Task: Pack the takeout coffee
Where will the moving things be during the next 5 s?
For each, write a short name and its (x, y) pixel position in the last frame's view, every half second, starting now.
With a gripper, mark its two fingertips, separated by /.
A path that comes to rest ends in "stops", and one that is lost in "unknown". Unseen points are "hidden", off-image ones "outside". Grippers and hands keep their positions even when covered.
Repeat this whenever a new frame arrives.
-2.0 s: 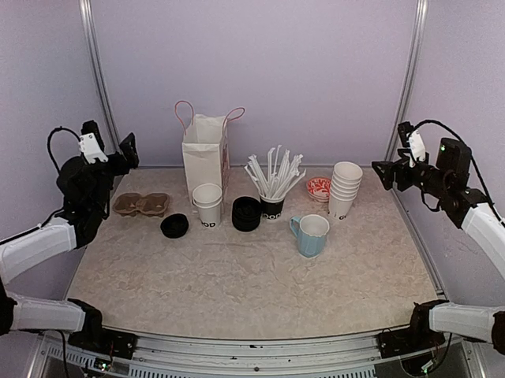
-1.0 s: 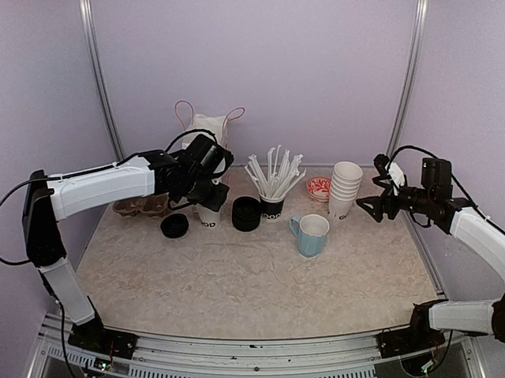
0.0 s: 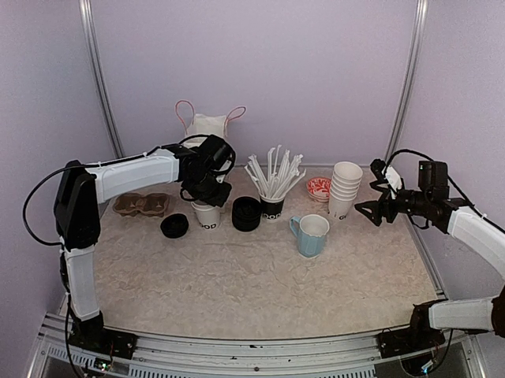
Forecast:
white paper cup: (207, 204) (206, 204) (208, 203) (208, 205) (213, 209) (213, 213) (219, 219) (249, 243) (253, 268) (255, 279) (255, 279)
white paper cup: (208, 209) (208, 209) (210, 207) (209, 210) (215, 216) (219, 228) (219, 242) (219, 242) hidden hidden (219, 242)
robot's left gripper: (218, 201)/(219, 201) (215, 194)/(216, 195) (218, 194)/(219, 194) (217, 198)/(217, 198) (224, 201)/(225, 201) (221, 204)/(221, 204) (216, 201)/(217, 201) (257, 249)/(257, 250) (270, 279)/(270, 280) (264, 279)/(270, 288) (227, 216)/(238, 222)
robot's right gripper: (356, 205)/(369, 187) (355, 208)/(367, 189) (355, 210)/(366, 190) (353, 207)/(362, 189) (353, 206)/(362, 188) (338, 194)/(343, 179) (310, 207)/(314, 189) (326, 202)/(332, 180) (344, 214)/(354, 196) stops

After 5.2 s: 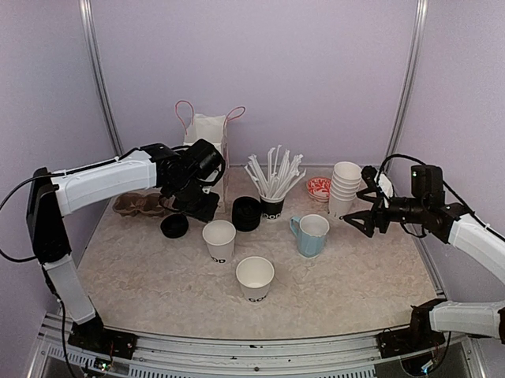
white paper cup: (219, 242) (219, 241) (175, 221) (135, 213) (131, 218) stops
black cup lid: (174, 224) (174, 224) (174, 224) (174, 224) (174, 224) (174, 224) (174, 224) (174, 224) (172, 224) (199, 198) (243, 163)
robot's left gripper: (202, 215)/(213, 219) (210, 227)/(211, 227) (164, 207)/(164, 207) (113, 210)/(114, 210) (112, 212)/(118, 210) (159, 179)/(167, 180) (177, 221)/(188, 226) (177, 228)/(184, 231) (179, 228)/(182, 229) (214, 204)/(216, 205) (253, 167)/(253, 167)
robot's right gripper: (346, 216)/(357, 196) (347, 217)/(358, 197) (346, 218)/(356, 198) (345, 218)/(356, 198) (345, 219)/(355, 198) (345, 221)/(354, 200) (344, 224)/(352, 202) (344, 225)/(351, 203) (344, 226)/(351, 204) (344, 219)/(349, 198) (321, 169)/(320, 145)

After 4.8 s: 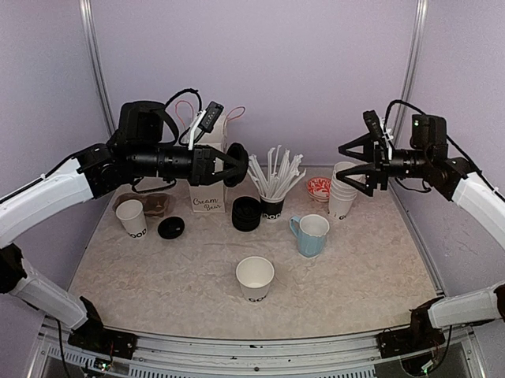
black cup lid: (235, 165) (259, 160) (260, 158) (263, 159) (264, 163) (260, 168) stops
robot's left gripper: (242, 167)/(244, 168) (257, 159)/(257, 159) (257, 155)/(256, 155) (261, 156)/(260, 156) (262, 161)/(261, 160) (260, 167)/(259, 166) (258, 165)/(257, 165) (259, 169)/(258, 169) (253, 165)/(252, 165) stops
robot's right gripper: (337, 176)/(339, 152) (293, 167)/(292, 141) (273, 170)/(271, 143) (266, 174)/(264, 150) (264, 170)/(264, 154) (264, 172)/(265, 157) (263, 176)/(263, 158) (264, 181)/(263, 157) stops

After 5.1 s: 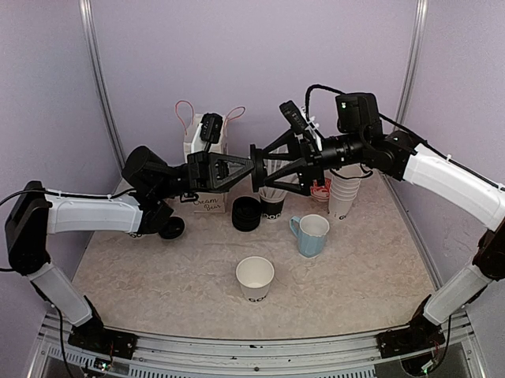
white paper cup: (255, 279) (255, 279) (255, 279) (255, 279) (261, 276) (261, 276) (273, 271) stops
black cup lid: (257, 168) (256, 169) (263, 170) (283, 179) (289, 221) (289, 240) (288, 248) (283, 252) (277, 257) (272, 262) (273, 261)
robot's left gripper: (253, 164)/(252, 164) (255, 165)/(254, 164) (255, 164)/(251, 162) (246, 178)/(249, 175) (223, 278)/(232, 283) (232, 294)/(240, 301) (259, 284)/(267, 291) (253, 288)/(261, 294) (251, 284)/(259, 288) (244, 286)/(251, 289) (235, 253)/(245, 253)
robot's right gripper: (265, 181)/(261, 158) (260, 173)/(259, 166) (265, 172)/(265, 168) (287, 177)/(287, 173) (294, 219)/(293, 215) (294, 239)/(293, 235) (292, 248)/(291, 243) (287, 255)/(285, 247) (281, 260)/(278, 249) (282, 267)/(274, 246) (297, 227)/(299, 205)

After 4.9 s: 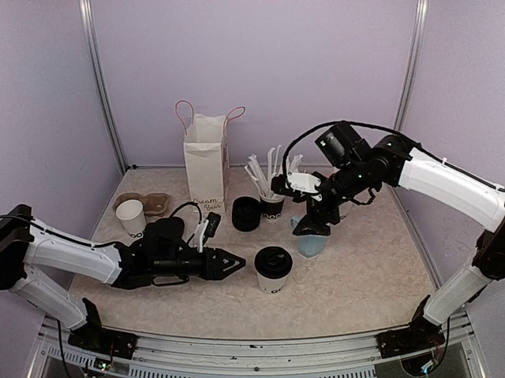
robot's left gripper: (234, 261)/(244, 262) (251, 253)/(261, 251) (253, 256)/(261, 255) (256, 251)/(260, 250) (256, 249)/(262, 248) (261, 236)/(272, 236) (237, 252)/(248, 250) (248, 260)/(255, 257) (249, 268)/(256, 266) (241, 259)/(250, 256) (245, 261)/(253, 258)
robot's right gripper: (294, 231)/(294, 206) (295, 247)/(297, 238) (290, 254)/(291, 246) (286, 257)/(287, 252) (285, 259)/(286, 254) (287, 269)/(288, 257) (297, 279)/(296, 266) (298, 255)/(300, 247) (291, 255)/(293, 247) (289, 268)/(289, 258) (295, 272)/(294, 263)

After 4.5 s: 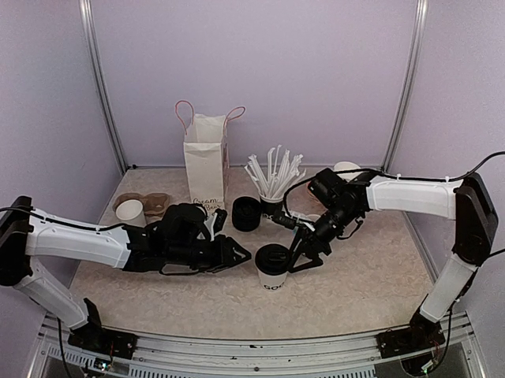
robot's left gripper: (241, 259)/(250, 256) (245, 261)/(253, 258) (248, 264)/(256, 261) (249, 260)/(256, 258) (252, 256)/(257, 254) (254, 257)/(257, 256) (249, 260)/(256, 258) (236, 192)/(256, 198) (187, 158)/(216, 170) (169, 151)/(195, 157) (171, 152)/(196, 158)
robot's right gripper: (289, 268)/(289, 258) (295, 272)/(294, 263) (294, 267)/(295, 261) (290, 262)/(291, 257) (289, 263)/(290, 260) (288, 263)/(289, 261) (292, 255)/(295, 246) (299, 227)/(301, 200) (291, 234)/(288, 207) (279, 262)/(271, 233) (276, 271)/(268, 247)

